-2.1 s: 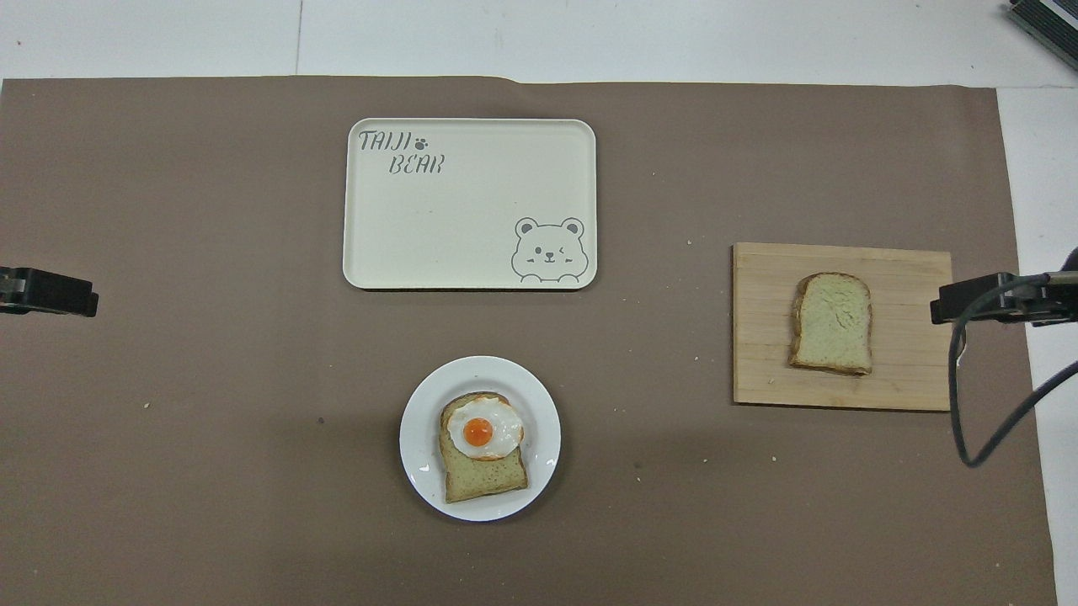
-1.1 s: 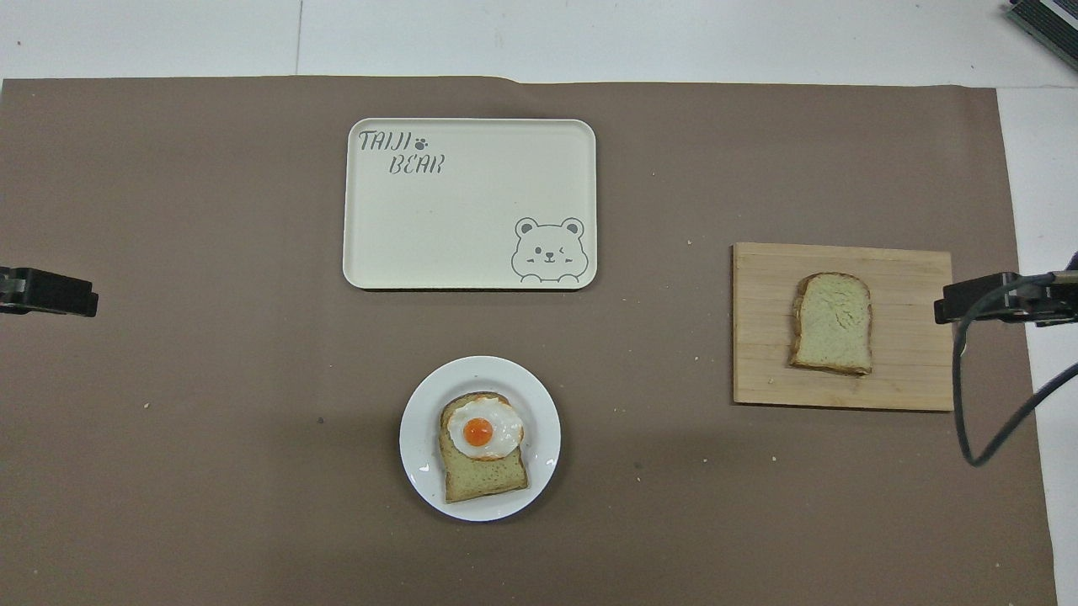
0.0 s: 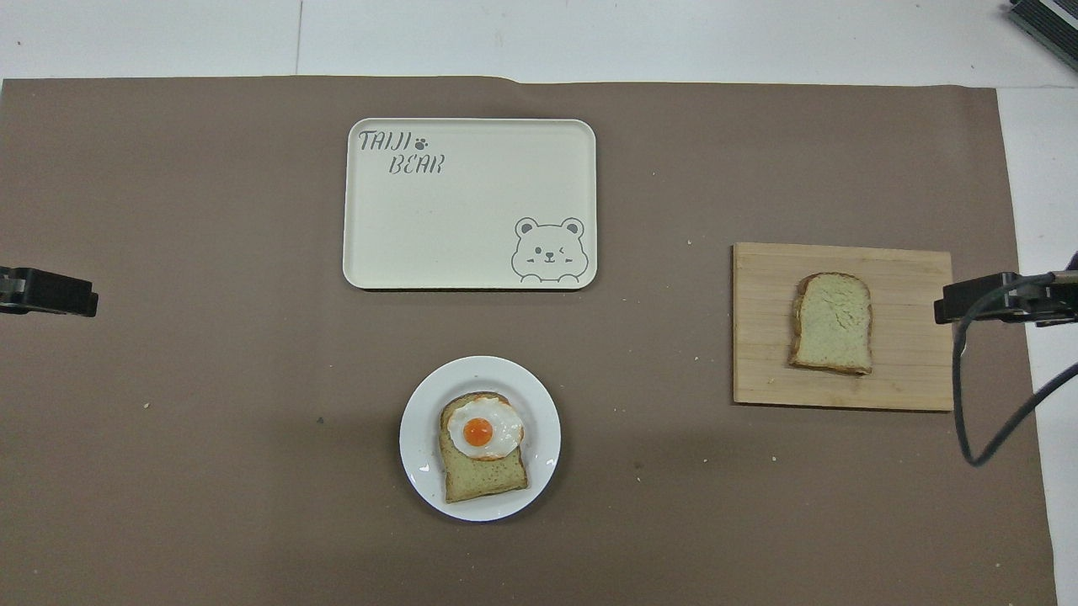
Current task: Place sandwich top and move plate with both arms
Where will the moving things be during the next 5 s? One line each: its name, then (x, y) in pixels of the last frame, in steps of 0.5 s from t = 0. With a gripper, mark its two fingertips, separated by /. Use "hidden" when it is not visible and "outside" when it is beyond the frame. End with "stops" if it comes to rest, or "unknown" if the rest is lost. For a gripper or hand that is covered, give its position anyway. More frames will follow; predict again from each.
robot's right gripper: (1037, 315)/(942, 312) (1036, 315)/(942, 312) (1036, 315)/(942, 312) (1036, 315)/(942, 312) (1036, 316)/(941, 313) (1035, 317)/(941, 314) (1050, 325)/(957, 320) (1040, 320)/(956, 320) (985, 313)/(914, 316) (940, 308)/(880, 312) (899, 299)/(850, 304)

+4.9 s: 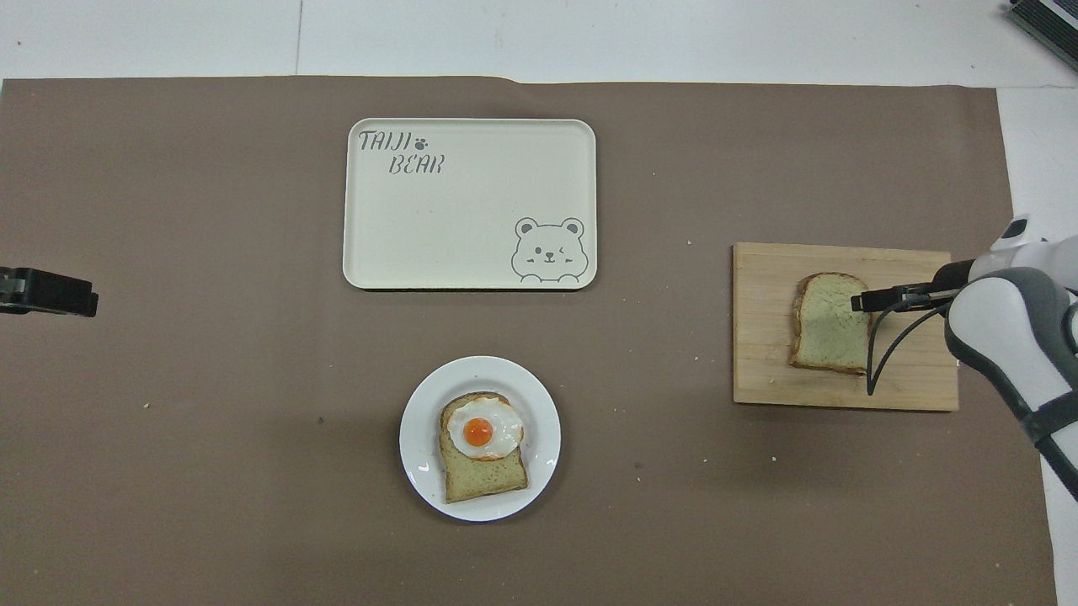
plain bread slice: (832, 323) (832, 323) (832, 323) (832, 323) (832, 322) (832, 322) (839, 316) (835, 318) (768, 332) (671, 359) (609, 379)
robot's right gripper: (903, 299)/(853, 304) (891, 296)/(842, 302) (882, 297)/(833, 303) (868, 299)/(837, 303) (856, 299)/(846, 300) (854, 298)/(848, 298) (861, 289)/(855, 290) (867, 289)/(861, 290) (796, 300)/(789, 300) (697, 330)/(689, 331) (632, 346)/(624, 347)

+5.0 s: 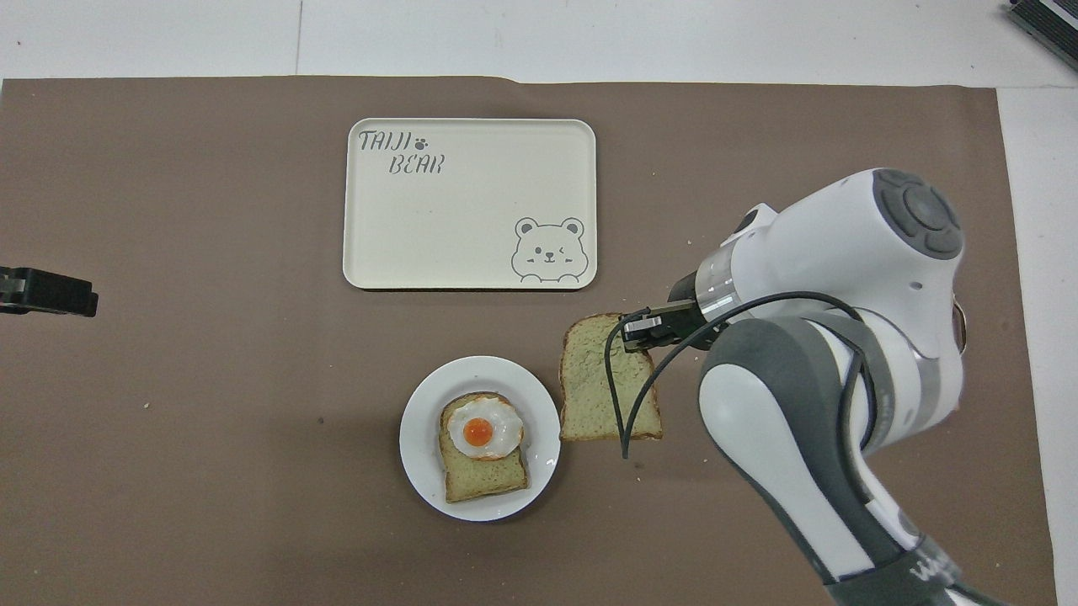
plain bread slice: (610, 379) (522, 408) (468, 422) (470, 430) stops
robot's left gripper: (82, 307)/outside (82, 307)/outside (82, 307)/outside (82, 307)/outside (82, 307)/outside (82, 307)/outside (105, 310)/(5, 304) (172, 344)/(90, 341) (268, 367)/(207, 366) (349, 399)/(300, 388) (425, 424)/(385, 414)
robot's right gripper: (633, 345)/(625, 346) (537, 378)/(529, 380) (488, 390)/(480, 391) (500, 401)/(493, 402) (504, 401)/(494, 402) (546, 360)/(489, 371) (642, 302)/(577, 312) (733, 274)/(661, 282) (854, 274)/(774, 272) (960, 284)/(870, 274) (1028, 299)/(934, 292)

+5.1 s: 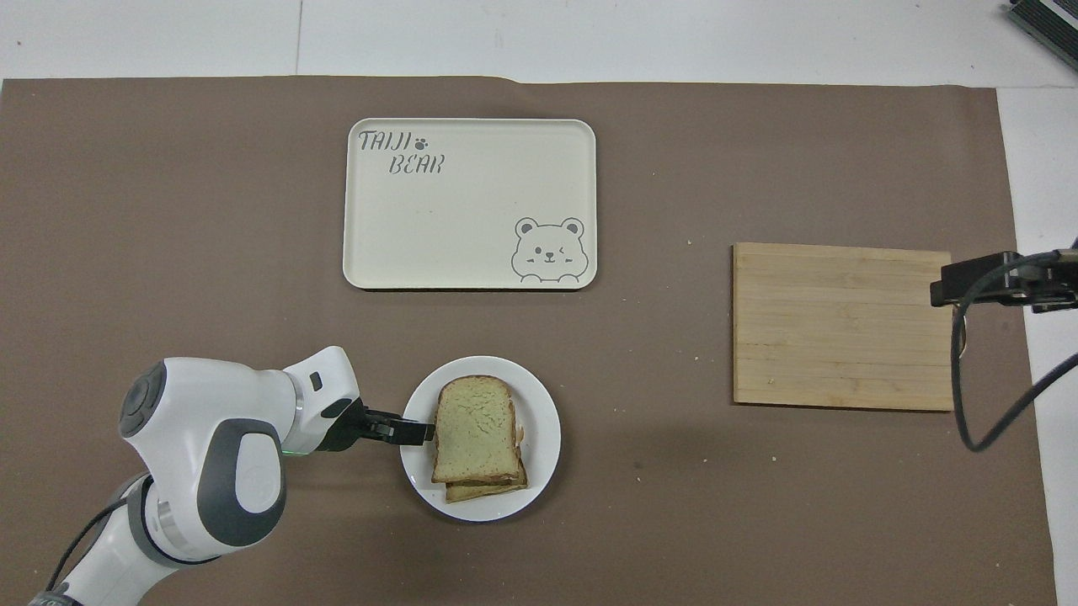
plain bread slice: (475, 431) (475, 431) (482, 431) (484, 441) (482, 446) (470, 423) (453, 389) (444, 322) (441, 250) (443, 203) (465, 197)
round white plate: (480, 438) (480, 438) (487, 439) (489, 442) (490, 441) (476, 421) (455, 387) (446, 323) (443, 255) (443, 206) (465, 200)
bread slice with fried egg: (483, 448) (484, 448) (490, 448) (490, 450) (487, 450) (471, 429) (453, 396) (445, 332) (445, 263) (448, 215) (470, 207)
robot's left gripper: (429, 429)/(389, 418) (423, 441)/(397, 433) (429, 449)/(413, 443) (440, 449)/(427, 445) (440, 441)/(435, 440) (424, 414)/(420, 413) (401, 381)/(398, 381) (390, 325)/(387, 325) (385, 253)/(382, 255) (384, 212)/(382, 214) (416, 209)/(412, 211)
robot's right gripper: (1033, 301)/(937, 294) (1039, 306)/(943, 309) (1046, 313)/(948, 321) (1052, 314)/(953, 322) (1049, 314)/(951, 322) (1050, 312)/(950, 312) (1049, 312)/(949, 313) (1049, 312)/(949, 313) (1048, 312)/(948, 313) (1048, 312)/(948, 313) (1044, 299)/(945, 306)

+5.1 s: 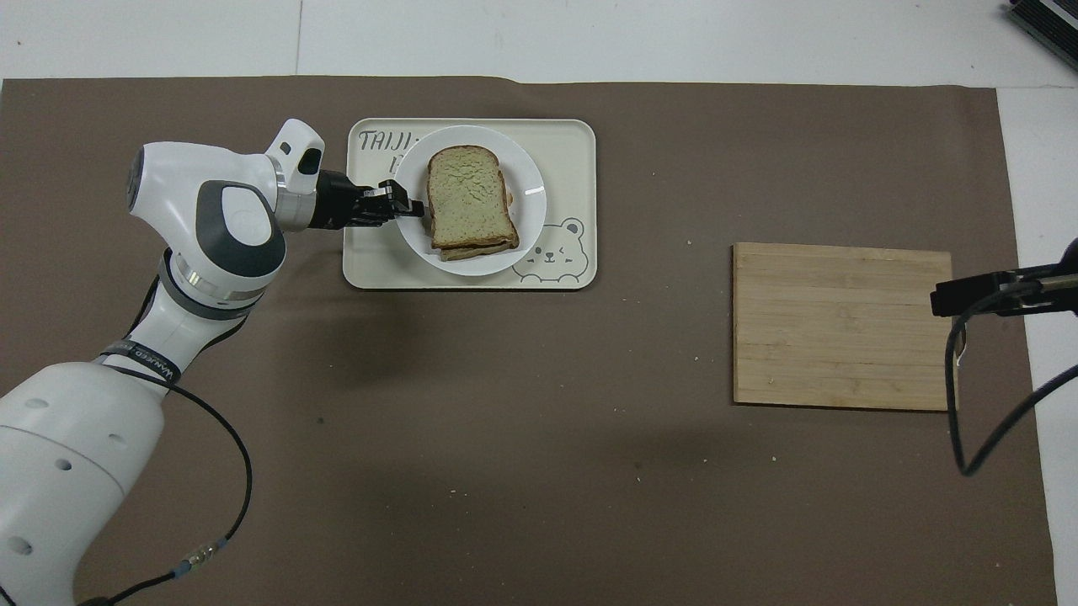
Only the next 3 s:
robot's left gripper: (417, 209)/(414, 210) (409, 190)/(380, 205) (352, 187)/(310, 201) (245, 218)/(184, 223) (152, 236)/(68, 238) (102, 280)/(4, 280) (102, 281)/(3, 281)

